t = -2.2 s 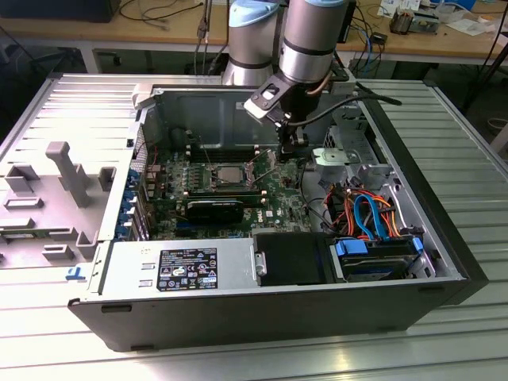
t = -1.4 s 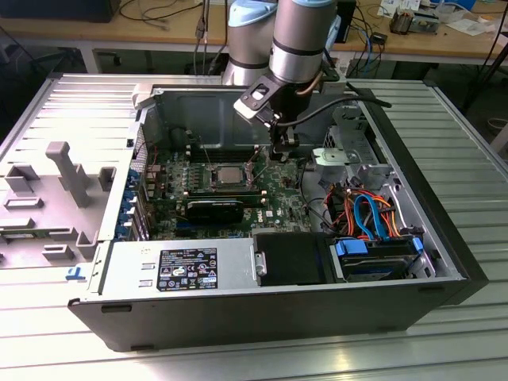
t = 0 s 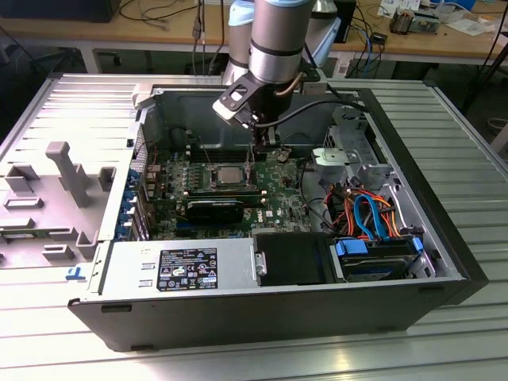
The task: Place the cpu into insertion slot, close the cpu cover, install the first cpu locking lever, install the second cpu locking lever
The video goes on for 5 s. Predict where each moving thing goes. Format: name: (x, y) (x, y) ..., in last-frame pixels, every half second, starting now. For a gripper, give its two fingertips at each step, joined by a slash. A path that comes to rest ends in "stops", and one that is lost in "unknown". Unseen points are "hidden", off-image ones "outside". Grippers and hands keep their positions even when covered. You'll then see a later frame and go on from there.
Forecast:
metal cpu socket cover: (249, 161) (244, 163) (239, 165) (235, 169) (232, 172) stops
gripper: (258, 159)/(258, 159) (253, 160)/(253, 160) (242, 162)/(242, 162) (235, 167)/(234, 166) (227, 171)/(227, 171) (223, 174)/(223, 173) (221, 175)/(221, 175) (222, 174)/(222, 174) (225, 171)/(225, 171) (228, 170)/(227, 169) (228, 165)/(228, 165)

